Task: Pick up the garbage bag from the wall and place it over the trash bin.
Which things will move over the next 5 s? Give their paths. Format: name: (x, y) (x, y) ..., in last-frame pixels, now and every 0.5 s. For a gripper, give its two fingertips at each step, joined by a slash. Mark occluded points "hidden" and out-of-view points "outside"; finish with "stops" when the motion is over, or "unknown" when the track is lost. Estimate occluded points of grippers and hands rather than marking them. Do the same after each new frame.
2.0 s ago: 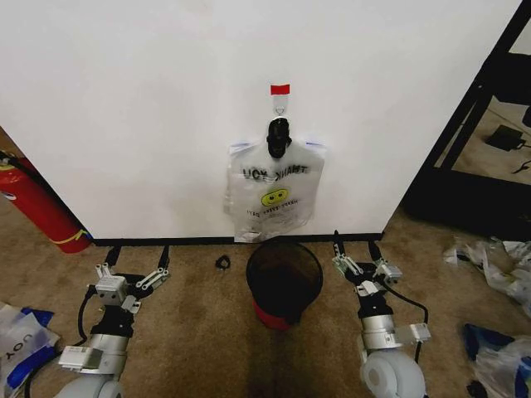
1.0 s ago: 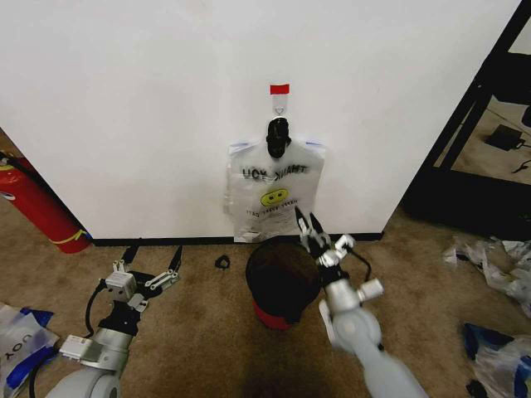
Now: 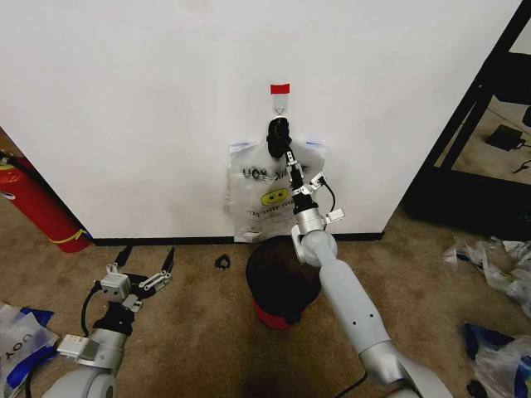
translucent plastic bag with blue handles: (275, 187) (276, 189) (277, 190) (273, 190) (275, 188) (275, 188) (281, 190) (289, 191) (296, 200) (299, 207) (298, 207)
robot's left gripper: (133, 244)/(170, 249) (133, 245)/(171, 250) (135, 246)/(172, 251) (137, 245)/(174, 251) (138, 245)/(174, 250) (139, 244)/(175, 250) (142, 242)/(178, 248) (142, 241)/(180, 246) stops
robot's right gripper: (287, 155)/(286, 144) (281, 149)/(280, 142) (280, 148)/(279, 146) (282, 151)/(282, 149) (277, 150)/(277, 149) (282, 150)/(282, 150) (283, 196)/(283, 196) (299, 231)/(299, 231) (307, 256)/(307, 256) (308, 276)/(308, 277) (321, 257)/(321, 257)

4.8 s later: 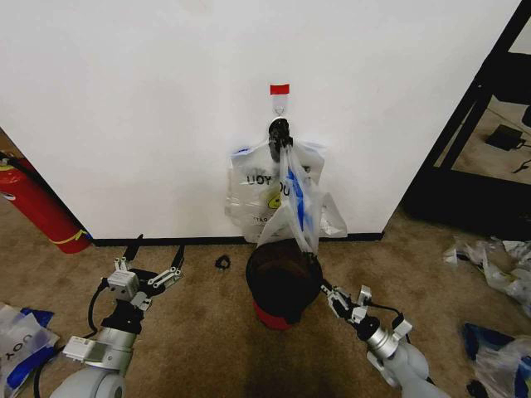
translucent plastic bag with blue handles: (300, 209) (296, 204) (292, 202) (288, 200) (284, 198) (284, 197) (282, 195) stops
robot's left gripper: (142, 237)/(181, 244) (143, 238)/(181, 244) (148, 234)/(186, 242) (250, 223)/(282, 243) (287, 202)/(313, 221) (290, 194)/(306, 209) (287, 192)/(295, 200) (289, 196)/(291, 198) (283, 191)/(294, 201) (284, 196)/(284, 196) (278, 195)/(278, 195)
robot's right gripper: (315, 277)/(315, 277) (330, 240)/(328, 240) (334, 276)/(329, 295) (347, 251)/(328, 266) (373, 232)/(346, 243) (378, 231)/(351, 242) (376, 233)/(349, 244) (371, 237)/(344, 249) (367, 239)/(340, 252) (366, 240)/(339, 253) (363, 226)/(337, 239)

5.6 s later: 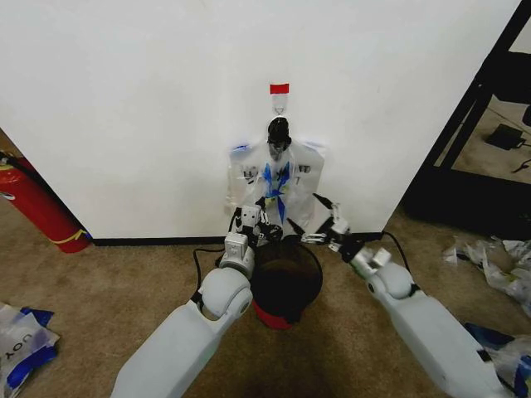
translucent plastic bag with blue handles: (276, 196) (275, 195) (273, 195) (275, 194) (273, 194) (273, 194) (274, 193) (277, 192) (285, 198) (297, 214) (309, 236)
robot's left gripper: (262, 199)/(263, 199) (259, 199)/(260, 199) (255, 201)/(255, 201) (255, 201)/(255, 201) (251, 202)/(251, 202) (249, 202)/(249, 202) (249, 202)/(249, 202) (248, 199)/(248, 199) (234, 196)/(235, 196) (232, 237)/(232, 237) (239, 231)/(244, 232)
robot's right gripper: (311, 196)/(289, 219) (290, 192)/(275, 218) (282, 191)/(268, 217) (303, 189)/(288, 207) (295, 190)/(284, 206) (290, 192)/(277, 211) (290, 195)/(286, 199) (299, 192)/(299, 192) (330, 204)/(330, 204) (338, 259)/(338, 259) (336, 257)/(336, 257)

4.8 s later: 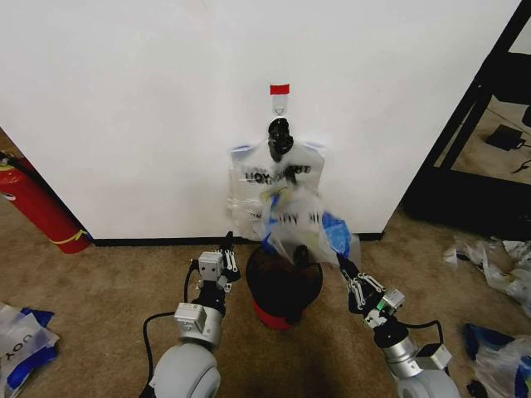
translucent plastic bag with blue handles: (308, 226) (311, 252) (315, 266) (318, 269) (321, 270) (322, 274) (321, 276) (316, 268) (301, 248) (288, 229) (285, 227)
robot's left gripper: (230, 234)/(230, 234) (259, 244)/(276, 251) (247, 247)/(273, 267) (264, 232)/(288, 256) (286, 237)/(301, 266) (287, 239)/(296, 262) (286, 235)/(291, 245) (279, 234)/(279, 234) (247, 215)/(247, 215) (229, 222)/(230, 222) (217, 215)/(217, 215)
robot's right gripper: (340, 257)/(340, 257) (322, 275)/(322, 275) (305, 298)/(305, 298) (305, 297)/(304, 298) (303, 293)/(302, 293) (299, 297)/(299, 297) (298, 298)/(298, 299) (301, 293)/(301, 293) (321, 274)/(321, 274) (341, 247)/(341, 247) (350, 218)/(350, 219)

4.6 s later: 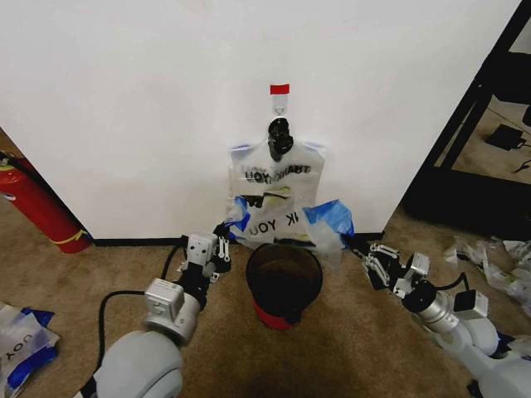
translucent plastic bag with blue handles: (289, 226) (285, 227) (285, 232) (291, 246) (298, 241) (298, 242) (290, 244) (280, 240) (283, 262) (286, 283) (286, 287)
robot's left gripper: (228, 222)/(228, 222) (211, 214)/(212, 214) (212, 219)/(212, 219) (227, 230)/(227, 230) (240, 229)/(240, 229) (237, 226)/(237, 226) (229, 214)/(229, 214) (225, 209)/(225, 209) (242, 254)/(242, 254) (237, 287)/(237, 287) (231, 298)/(231, 298)
robot's right gripper: (345, 239)/(345, 239) (349, 218)/(349, 218) (346, 225)/(346, 225) (349, 241)/(348, 241) (351, 236)/(351, 236) (349, 231)/(349, 231) (347, 233)/(347, 233) (333, 251)/(333, 251) (333, 278)/(333, 278) (343, 316)/(343, 316) (340, 313)/(340, 313)

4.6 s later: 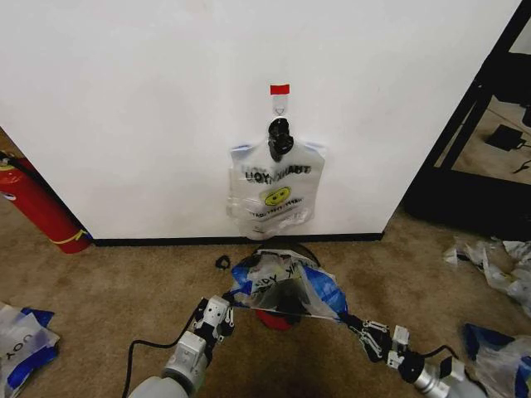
robot's left gripper: (233, 291)/(233, 291) (231, 300)/(231, 300) (230, 298)/(230, 298) (234, 297)/(236, 298) (218, 301)/(236, 313) (209, 252)/(242, 270) (251, 221)/(275, 238) (257, 229)/(280, 242) (261, 244)/(274, 253) (262, 253)/(265, 255) (244, 270)/(244, 270)
robot's right gripper: (342, 315)/(342, 315) (341, 313)/(340, 313) (342, 295)/(342, 295) (337, 297)/(335, 298) (367, 299)/(355, 309) (367, 268)/(351, 296) (354, 255)/(332, 285) (349, 277)/(326, 313) (344, 283)/(321, 319) (344, 290)/(320, 329) (335, 294)/(313, 334)

